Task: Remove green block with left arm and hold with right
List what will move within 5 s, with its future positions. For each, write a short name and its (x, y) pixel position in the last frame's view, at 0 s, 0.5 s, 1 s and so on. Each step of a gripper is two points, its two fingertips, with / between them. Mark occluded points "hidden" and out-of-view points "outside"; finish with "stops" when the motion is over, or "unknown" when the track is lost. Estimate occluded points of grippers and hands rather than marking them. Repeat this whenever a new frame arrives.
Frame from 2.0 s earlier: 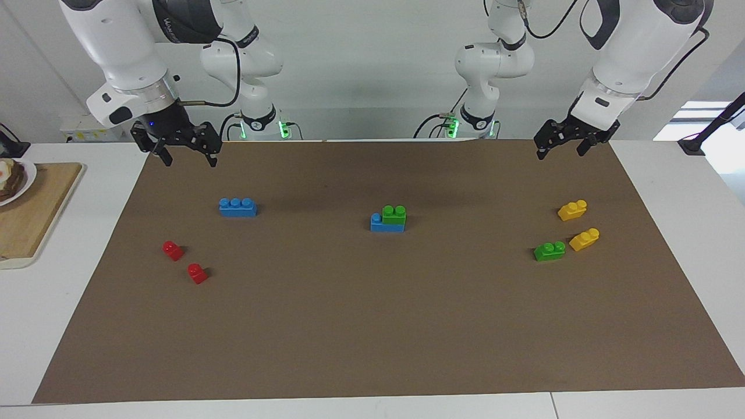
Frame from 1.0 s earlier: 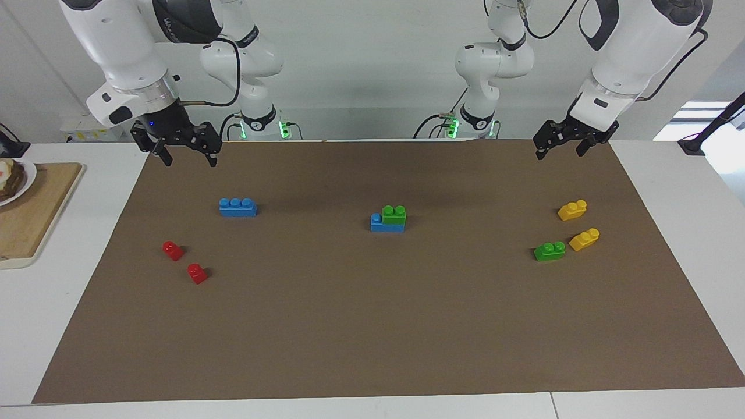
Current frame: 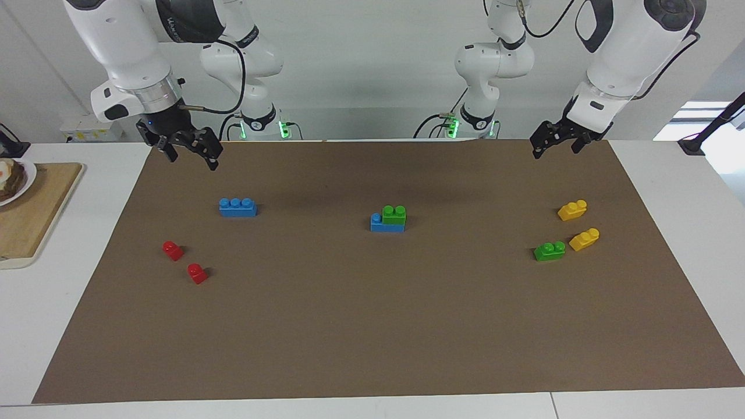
robot's left gripper: (533, 155)/(565, 147) (518, 162)/(539, 142) (496, 165)/(505, 139) (487, 175)/(489, 147) (451, 194)/(449, 165) (427, 208)/(424, 180) (419, 213)/(414, 186) (408, 218)/(403, 192) (404, 224)/(398, 198) (398, 225)/(392, 199) (399, 225)/(392, 199)
robot's right gripper: (187, 155)/(216, 171) (234, 149)/(247, 174) (269, 158)/(275, 187) (307, 176)/(308, 206) (332, 186)/(334, 214) (347, 194)/(349, 221) (356, 198)/(358, 224) (367, 200)/(369, 225) (371, 206)/(373, 230) (372, 211)/(374, 235) (377, 211)/(378, 233)

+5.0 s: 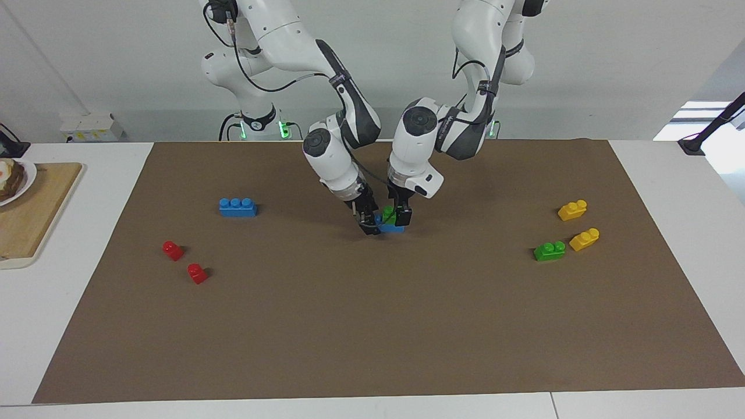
green block: (393, 215) (393, 215) (393, 214) (393, 213) (393, 212) (455, 182) (497, 176) (538, 177) (541, 188) (534, 191) (531, 197)
long blue block: (388, 223) (388, 223) (388, 222) (389, 221) (389, 221) (388, 222) (388, 222) (386, 222) (353, 222) (259, 220) (237, 224)
robot's left gripper: (399, 225)/(391, 199) (395, 226)/(388, 200) (393, 222)/(389, 209) (393, 221)/(391, 211) (408, 212)/(405, 202) (451, 192)/(451, 181) (499, 178)/(504, 169) (528, 177)/(538, 173) (531, 187)/(541, 186) (525, 190)/(536, 189) (521, 198)/(531, 197)
robot's right gripper: (377, 211)/(379, 233) (378, 216)/(379, 231) (380, 219)/(380, 228) (380, 219)/(380, 228) (380, 221)/(380, 230) (379, 221)/(379, 230) (379, 221)/(379, 230) (381, 222)/(380, 231) (344, 222)/(343, 232) (247, 220)/(246, 231) (227, 225)/(225, 235)

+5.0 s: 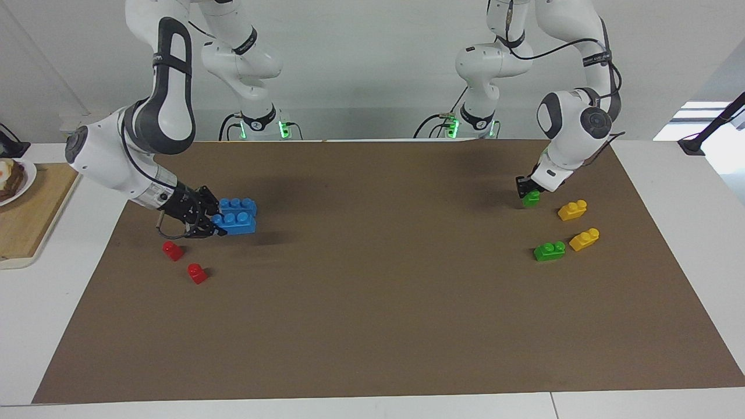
long blue block: (235, 225) (237, 236) (237, 242) stops
robot's left gripper: (521, 198)/(531, 198) (518, 202)/(528, 202) (514, 201)/(541, 198) (535, 188)/(565, 185) (542, 171)/(573, 168) (553, 145)/(586, 142) (569, 147)/(604, 143) (565, 155)/(601, 152) (556, 157)/(592, 155) stops
robot's right gripper: (227, 226)/(225, 236) (231, 236)/(229, 247) (230, 241)/(229, 251) (231, 242)/(230, 252) (231, 244)/(230, 254) (230, 228)/(227, 255) (217, 207)/(214, 236) (194, 177)/(196, 203) (187, 151)/(212, 165) (162, 155)/(203, 156) (155, 156)/(198, 156)

